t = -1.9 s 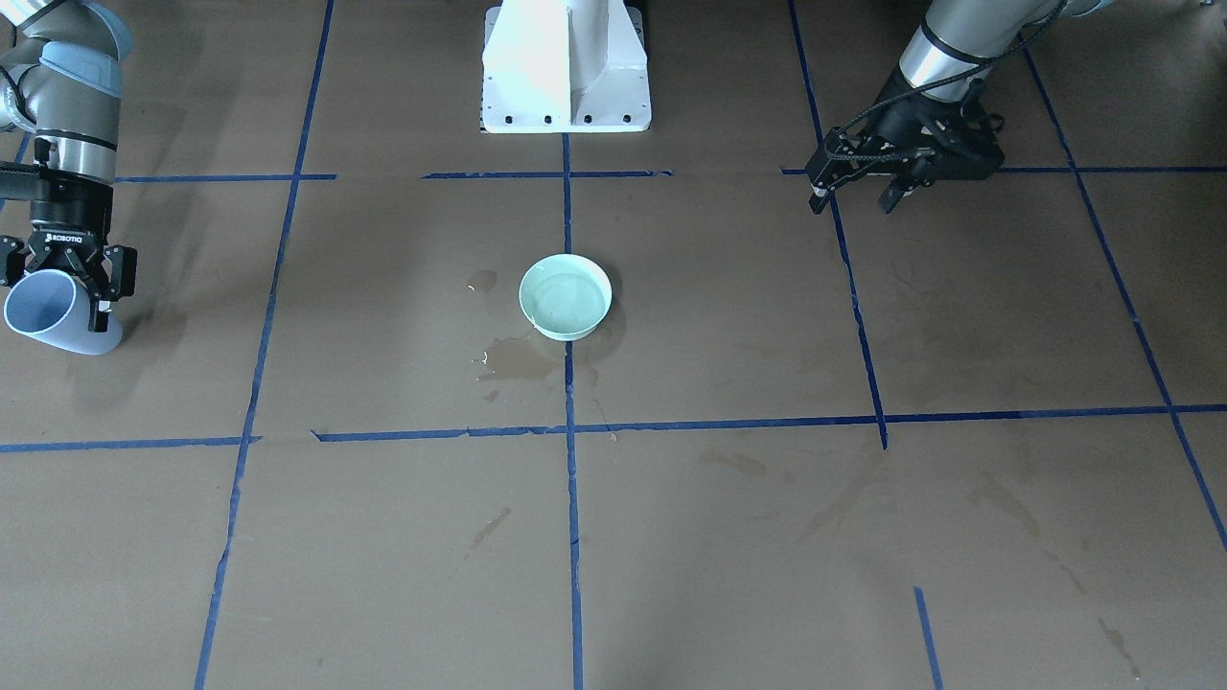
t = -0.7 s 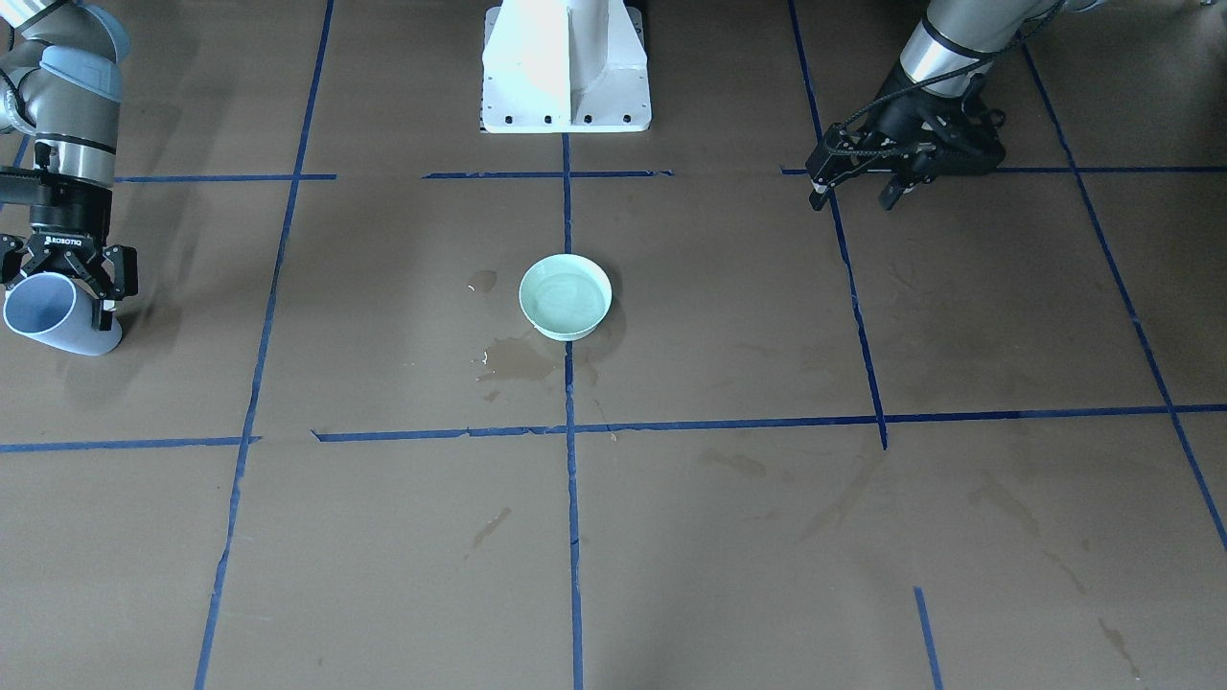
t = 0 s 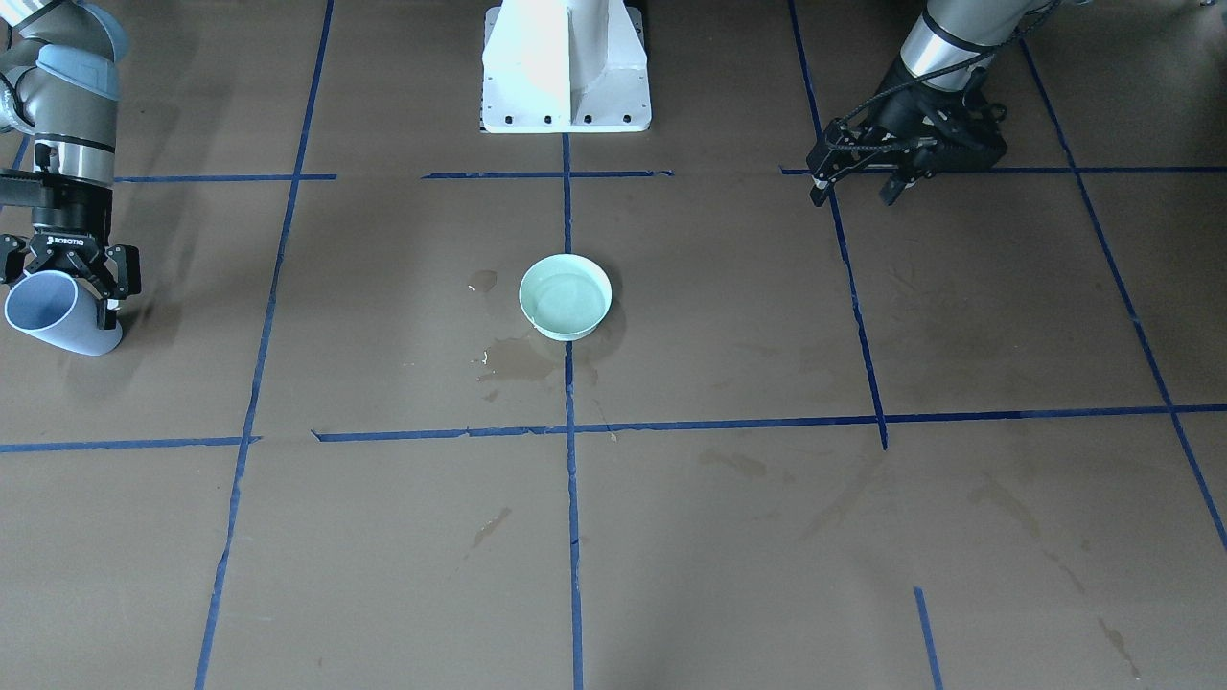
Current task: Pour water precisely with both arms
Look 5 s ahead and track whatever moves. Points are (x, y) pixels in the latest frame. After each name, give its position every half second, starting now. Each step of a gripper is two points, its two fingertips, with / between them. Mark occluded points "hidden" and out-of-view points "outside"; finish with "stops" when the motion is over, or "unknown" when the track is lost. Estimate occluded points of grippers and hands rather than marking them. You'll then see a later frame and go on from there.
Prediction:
robot's left gripper: (880, 201)/(816, 201) (880, 201)/(816, 201) (880, 201)/(816, 202) (879, 202)/(815, 203) (874, 203)/(809, 204) (864, 203)/(800, 203) (807, 218)/(742, 217) (704, 226)/(639, 226) (664, 245)/(600, 250) (650, 267)/(590, 273) (641, 281)/(585, 288)
robot's right gripper: (109, 320)/(36, 314) (114, 301)/(43, 297) (128, 268)/(59, 268) (122, 245)/(53, 246) (67, 226)/outside (18, 211)/outside outside outside outside outside outside

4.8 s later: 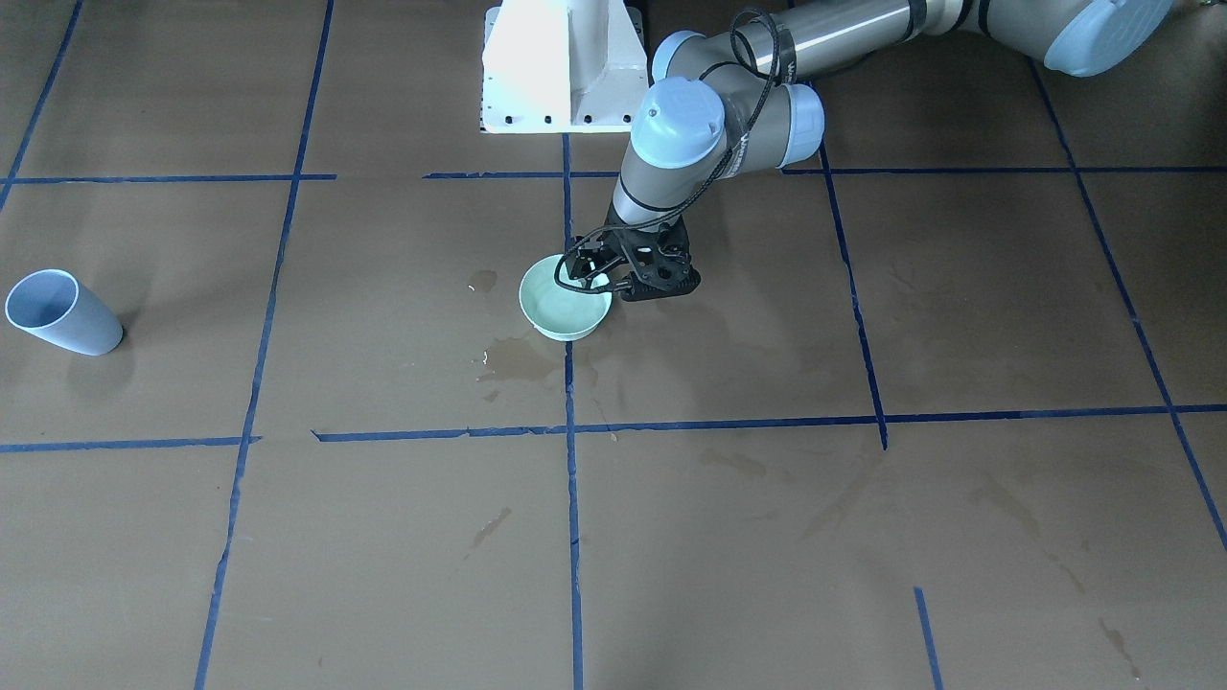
pale green bowl: (566, 297) (565, 298) (564, 299) (607, 290) (709, 284) (818, 284) (929, 289) (975, 289) (1004, 289) stops
robot's left gripper: (643, 278)/(587, 285) (632, 286)/(592, 291) (605, 292)/(603, 292) (642, 287)/(640, 287) (735, 278)/(734, 278) (856, 285)/(854, 285) (989, 295)/(987, 294) (1032, 298)/(1030, 298) (1040, 292)/(1038, 292) (1045, 291)/(1039, 290) (1085, 293)/(1037, 288)

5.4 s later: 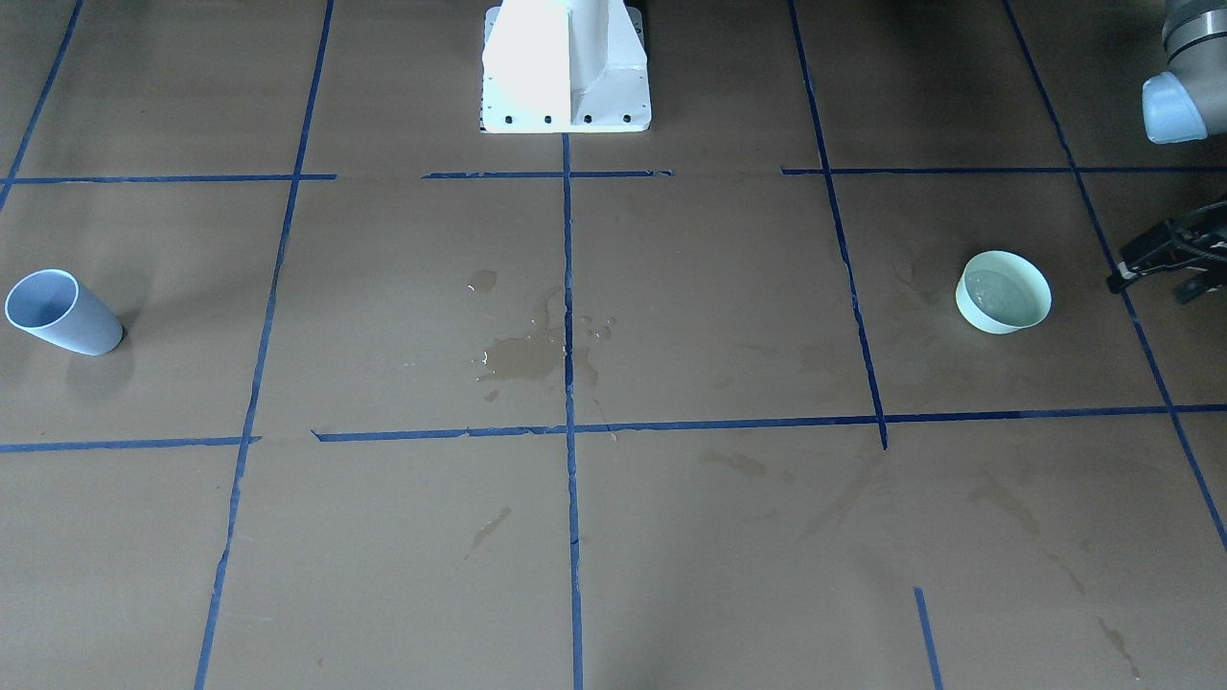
robot's left gripper: (1172, 298)/(1109, 288) outside outside outside outside outside outside outside outside outside outside/(1223, 186)

